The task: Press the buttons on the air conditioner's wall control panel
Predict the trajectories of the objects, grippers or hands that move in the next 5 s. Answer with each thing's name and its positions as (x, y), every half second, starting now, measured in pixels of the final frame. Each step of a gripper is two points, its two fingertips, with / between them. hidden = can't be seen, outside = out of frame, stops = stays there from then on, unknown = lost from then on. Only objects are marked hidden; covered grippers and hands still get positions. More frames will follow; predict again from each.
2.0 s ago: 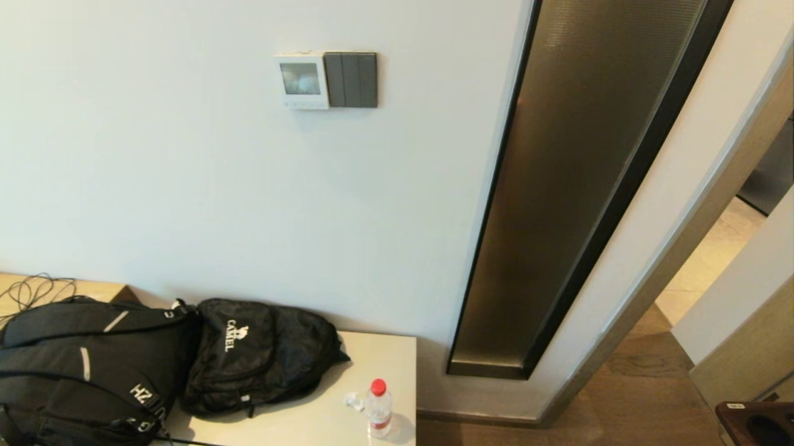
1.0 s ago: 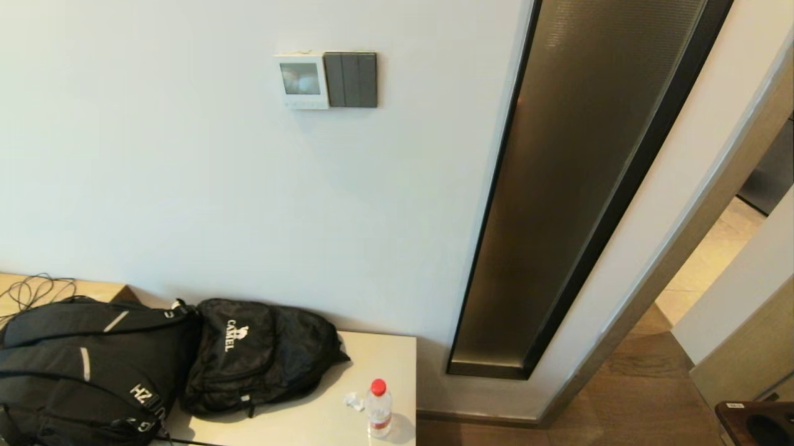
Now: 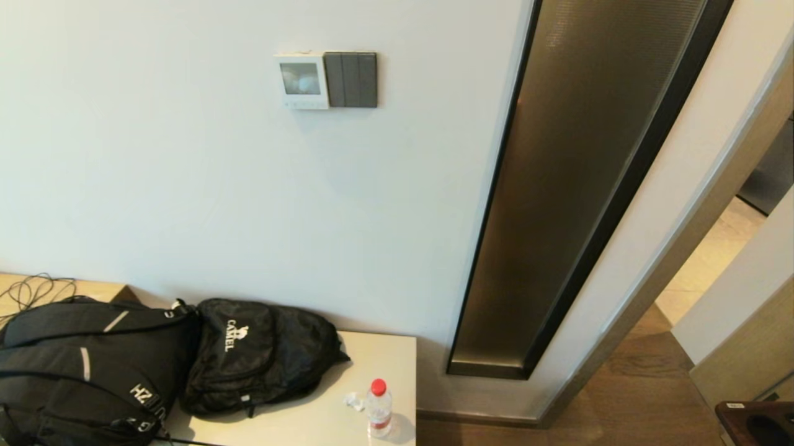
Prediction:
black robot gripper: outside (57, 85)/(62, 93) (200, 52)/(205, 59) (280, 78)/(285, 83) (313, 97)/(318, 100) (325, 103)/(330, 106) (320, 102)/(325, 105) (319, 104)/(324, 106) (303, 102)/(308, 104) (293, 106)/(298, 109) (295, 105)/(300, 107)

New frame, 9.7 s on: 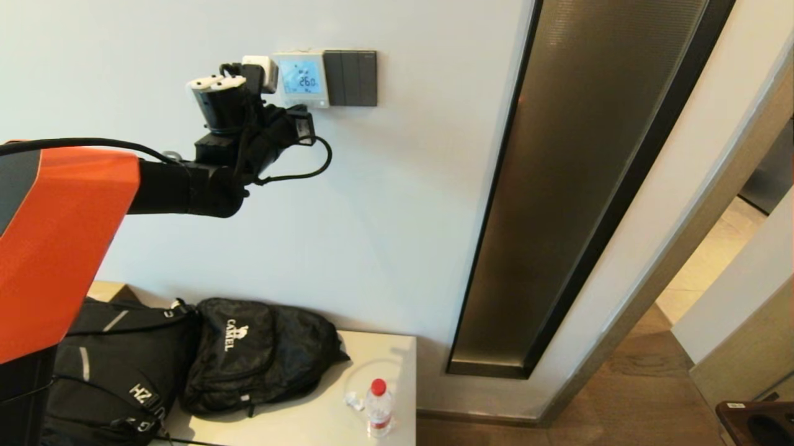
black robot gripper: (300, 105)/(305, 108) (297, 105)/(302, 108) (295, 104)/(300, 107) (294, 102)/(299, 105) (300, 104)/(305, 107) (303, 107)/(308, 109) (282, 125)/(287, 128) (261, 143)/(266, 147) (215, 185)/(220, 190) (132, 263)/(137, 268) (82, 310)/(87, 315)

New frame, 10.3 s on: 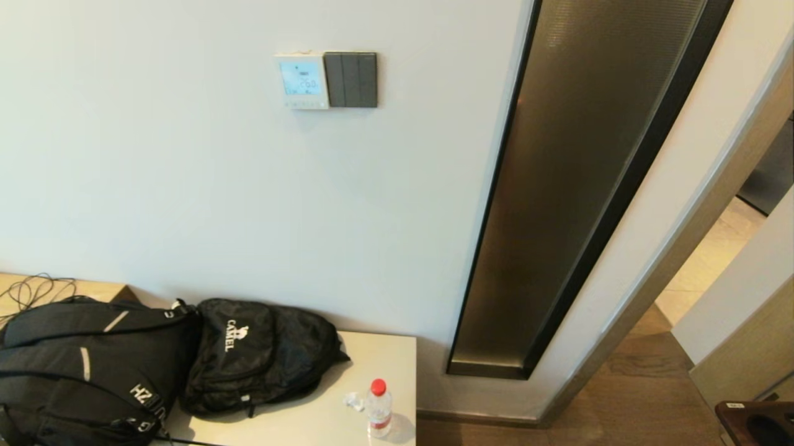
black robot gripper: outside outside outside (72, 83)/(77, 92) (200, 79)/(205, 85) (266, 82)/(270, 87) (288, 90)/(293, 94) (311, 98)/(316, 102) (319, 100)/(324, 104) (319, 102)/(324, 105) (306, 108)/(311, 111)

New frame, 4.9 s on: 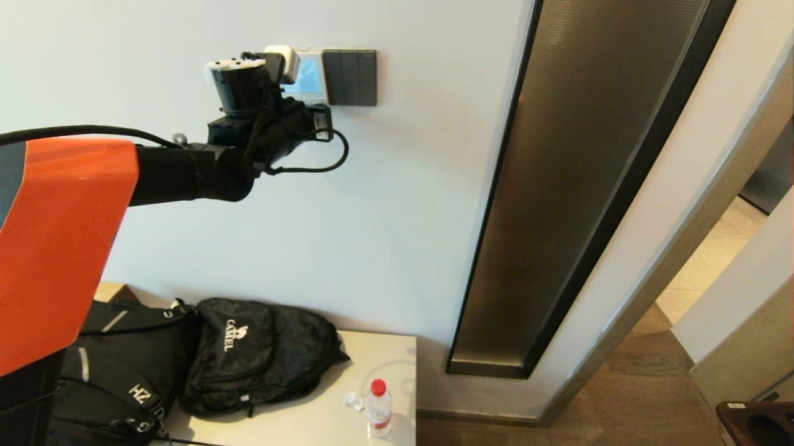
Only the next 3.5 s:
black robot gripper: (320, 104)/(325, 107) (266, 117)/(271, 122) (212, 131)/(217, 137) (169, 141)/(174, 149) outside outside outside outside

